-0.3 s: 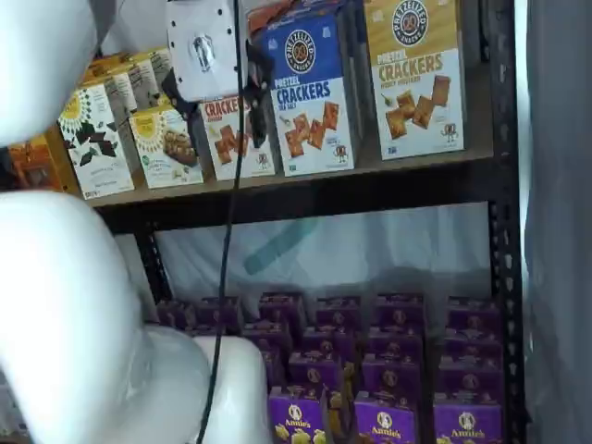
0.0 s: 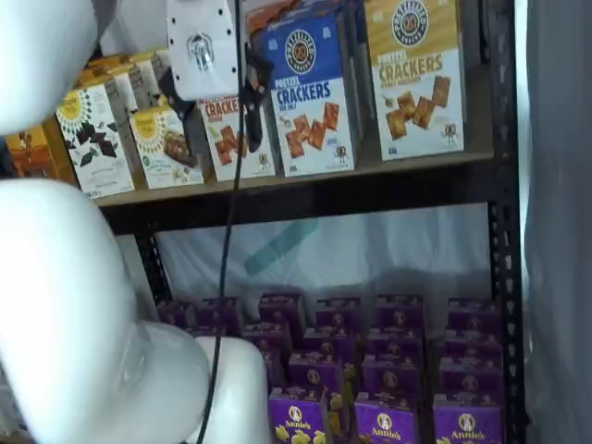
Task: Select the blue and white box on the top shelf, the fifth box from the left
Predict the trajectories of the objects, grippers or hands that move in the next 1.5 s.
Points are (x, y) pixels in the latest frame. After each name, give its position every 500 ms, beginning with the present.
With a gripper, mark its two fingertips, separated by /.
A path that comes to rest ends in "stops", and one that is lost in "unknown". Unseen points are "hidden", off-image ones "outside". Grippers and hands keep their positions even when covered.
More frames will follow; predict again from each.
robot gripper: (191, 155)/(253, 151) (201, 153)/(261, 142) (212, 133)/(269, 121) (222, 114)/(278, 100)

